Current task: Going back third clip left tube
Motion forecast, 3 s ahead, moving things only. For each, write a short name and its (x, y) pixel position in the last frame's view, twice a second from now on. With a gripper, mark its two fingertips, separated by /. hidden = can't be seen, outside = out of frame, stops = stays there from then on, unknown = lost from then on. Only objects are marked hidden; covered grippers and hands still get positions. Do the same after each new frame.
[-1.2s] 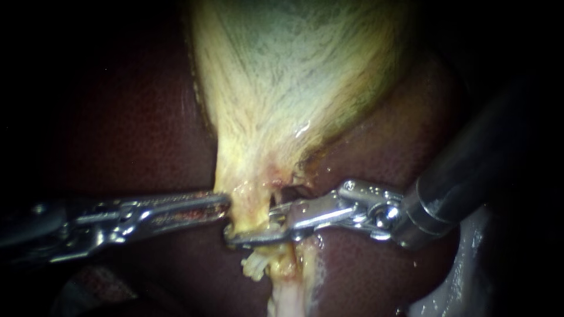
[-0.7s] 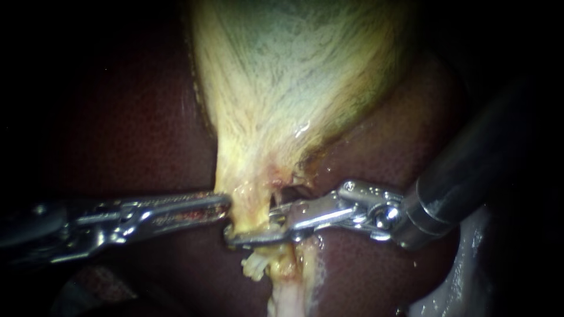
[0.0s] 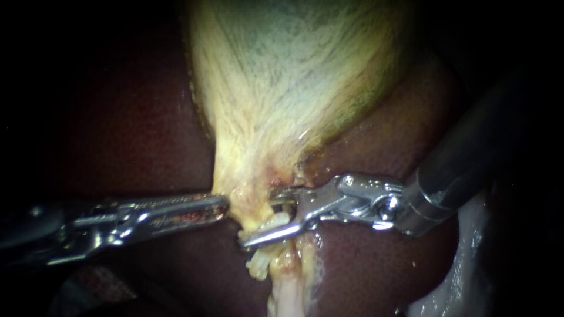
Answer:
white surgical clip: (264, 228) (271, 218) (256, 232) (256, 231) (257, 230) stops
right gripper: (256, 200)/(242, 246) (267, 195)/(256, 248) (253, 207)/(241, 260) (260, 203)/(250, 258) (266, 198)/(259, 257) (282, 191)/(280, 252) (337, 170)/(344, 230)

